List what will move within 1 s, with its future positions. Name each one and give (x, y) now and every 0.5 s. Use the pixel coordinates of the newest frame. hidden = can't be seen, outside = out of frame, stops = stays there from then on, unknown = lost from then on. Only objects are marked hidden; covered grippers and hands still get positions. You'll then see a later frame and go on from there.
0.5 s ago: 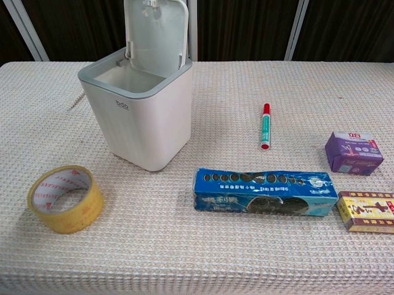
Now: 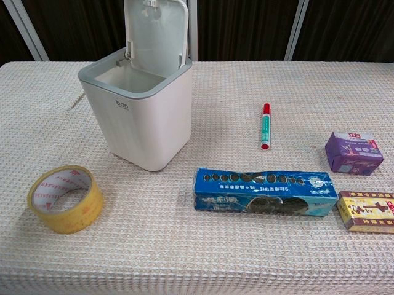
white trash bin lid: (156, 33) (153, 34) (131, 56)

